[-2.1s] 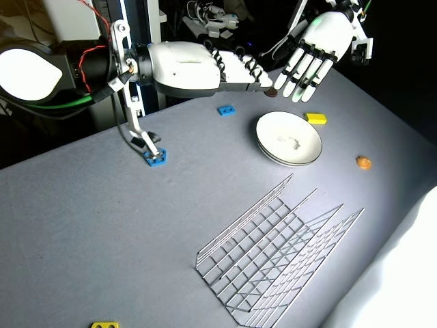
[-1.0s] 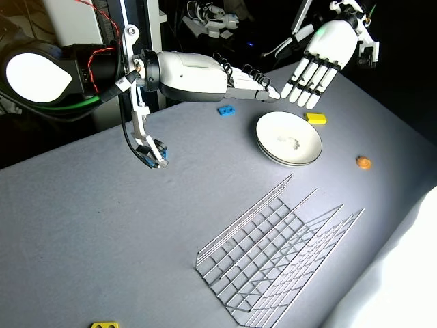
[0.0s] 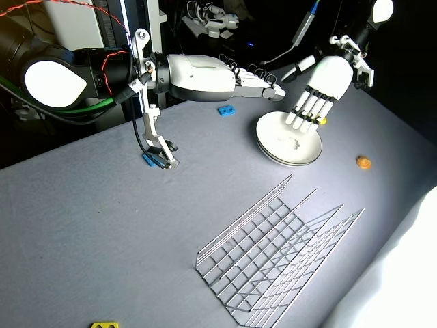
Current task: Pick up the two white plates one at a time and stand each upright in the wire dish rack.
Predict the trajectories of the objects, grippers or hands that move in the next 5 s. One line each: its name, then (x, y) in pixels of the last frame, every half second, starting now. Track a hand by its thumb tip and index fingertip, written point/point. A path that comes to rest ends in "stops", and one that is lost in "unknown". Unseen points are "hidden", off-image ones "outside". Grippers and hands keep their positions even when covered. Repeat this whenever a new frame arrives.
white plate: (289, 138) (289, 138) (289, 138) (287, 139) (281, 142) (277, 144) (277, 144) (277, 144) (277, 144) (277, 144) (275, 141)
left robot hand: (246, 85)/(281, 91) (244, 86)/(284, 90) (230, 99)/(284, 93) (211, 132)/(281, 99) (219, 147)/(284, 105) (222, 154)/(286, 116) (231, 160)/(290, 124) (239, 160)/(293, 129) (249, 155)/(286, 135) (256, 153)/(275, 142) (256, 149)/(274, 138)
right robot hand: (283, 81)/(288, 123) (284, 85)/(290, 127) (285, 87)/(291, 129) (283, 89)/(288, 131) (273, 95)/(277, 135) (268, 99)/(272, 140) (268, 100)/(272, 140) (269, 100)/(272, 140) (269, 100)/(273, 141) (270, 98)/(278, 136) (277, 87)/(291, 122)

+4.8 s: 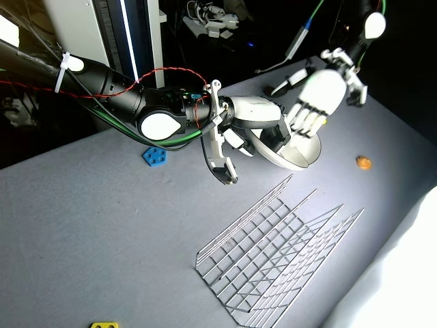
white plate: (276, 143) (273, 138) (270, 133) (270, 124) (272, 116) (285, 119) (311, 133) (318, 153) (324, 168) (322, 189) (318, 209)
left robot hand: (256, 153)/(274, 141) (255, 143)/(274, 133) (254, 134)/(274, 125) (257, 118)/(279, 115) (263, 103)/(285, 107) (277, 104)/(299, 109) (304, 114)/(327, 125) (312, 133)/(336, 145) (319, 147)/(344, 161) (319, 167)/(346, 182) (316, 184)/(343, 201)
right robot hand: (272, 95)/(283, 128) (285, 75)/(302, 112) (299, 55)/(321, 96) (299, 50)/(321, 91) (300, 53)/(324, 92) (300, 53)/(326, 102) (290, 58)/(311, 106) (285, 70)/(304, 114) (280, 81)/(299, 123) (281, 85)/(296, 128) (283, 88)/(296, 131)

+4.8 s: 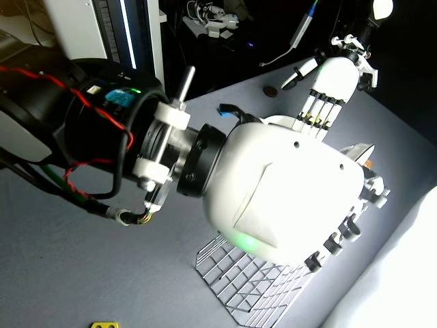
white plate: (321, 202) (313, 219) (303, 239) (288, 262) (281, 268) (281, 268) (281, 268) (281, 270) (281, 270) (285, 272) (287, 274)
wire dish rack: (277, 257) (277, 257) (277, 257) (277, 257) (277, 257) (278, 257) (279, 259) (285, 263) (283, 261) (286, 263) (290, 267)
left robot hand: (320, 179)/(348, 195) (310, 192)/(337, 209) (299, 205)/(325, 225) (286, 221)/(309, 246) (279, 229)/(302, 253) (279, 229)/(302, 252) (284, 227)/(304, 254) (297, 223)/(308, 260) (293, 225)/(310, 253) (308, 205)/(336, 270) (307, 193)/(363, 280)
right robot hand: (282, 88)/(295, 131) (284, 87)/(297, 130) (286, 87)/(300, 130) (288, 91)/(302, 133) (290, 94)/(305, 137) stops

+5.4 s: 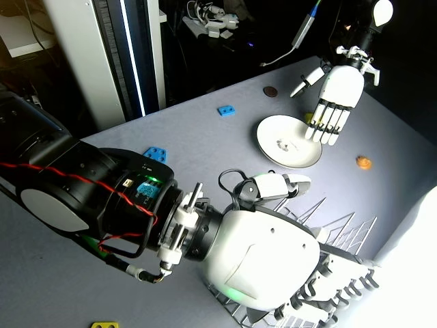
white plate: (289, 141) (289, 141) (290, 141) (300, 139) (300, 139) (300, 139) (299, 139) (296, 139) (294, 140) (290, 136) (285, 130)
left robot hand: (310, 182)/(380, 271) (305, 136)/(427, 178) (304, 75)/(357, 109) (257, 146)/(321, 118) (265, 146)/(320, 120) (273, 145)/(319, 122) (277, 145)/(314, 127) (277, 146)/(306, 132) (277, 146)/(298, 138) (275, 139)/(294, 136) (273, 128)/(292, 128)
right robot hand: (291, 96)/(307, 138) (291, 96)/(307, 138) (290, 96)/(307, 139) (287, 96)/(305, 139) (288, 96)/(305, 139) (288, 96)/(305, 139) (289, 97)/(307, 139) (290, 97)/(309, 140) (292, 98)/(311, 141) (295, 94)/(316, 138) (300, 87)/(321, 134)

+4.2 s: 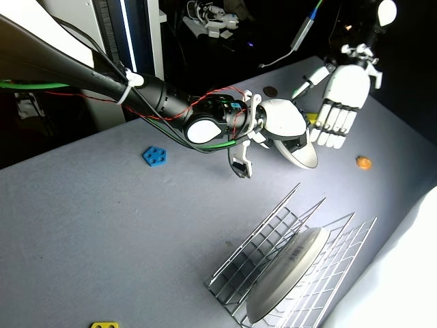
white plate: (294, 140) (288, 133) (283, 127) (282, 123) (297, 128) (312, 136) (322, 153) (325, 173) (319, 188) (313, 201) (310, 202)
left robot hand: (277, 146)/(295, 141) (274, 135)/(293, 133) (272, 123)/(292, 125) (273, 114)/(294, 119) (289, 113)/(311, 121) (306, 118)/(328, 128) (316, 134)/(339, 146) (320, 154)/(342, 166) (315, 170)/(336, 182) (308, 182)/(330, 196) (306, 184)/(328, 197)
right robot hand: (292, 98)/(312, 141) (297, 91)/(318, 136) (302, 84)/(324, 132) (306, 79)/(328, 128) (306, 82)/(328, 128) stops

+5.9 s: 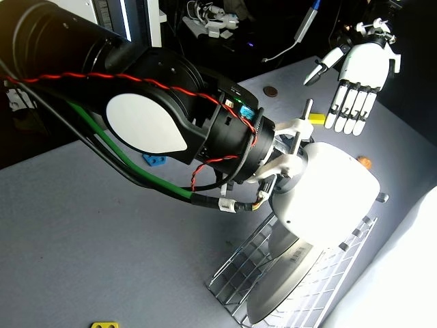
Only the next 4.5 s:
white plate: (287, 276) (274, 289) (271, 292) stops
white plate: (307, 210) (298, 219) (295, 220) (293, 221) (296, 217) (299, 213) stops
left robot hand: (305, 193)/(326, 206) (296, 201)/(315, 215) (293, 202)/(311, 217) (291, 203)/(309, 219) (294, 199)/(315, 216) (295, 188)/(340, 220) (302, 163)/(381, 220) (319, 143)/(422, 212) (346, 110)/(435, 147) (370, 137)/(425, 119)
right robot hand: (304, 84)/(328, 127) (304, 85)/(328, 128) (304, 85)/(328, 128) (304, 85)/(328, 128) (304, 85)/(328, 128) (303, 85)/(326, 127) (303, 85)/(325, 127) (302, 84)/(325, 127) (300, 82)/(322, 124) (289, 66)/(302, 104)

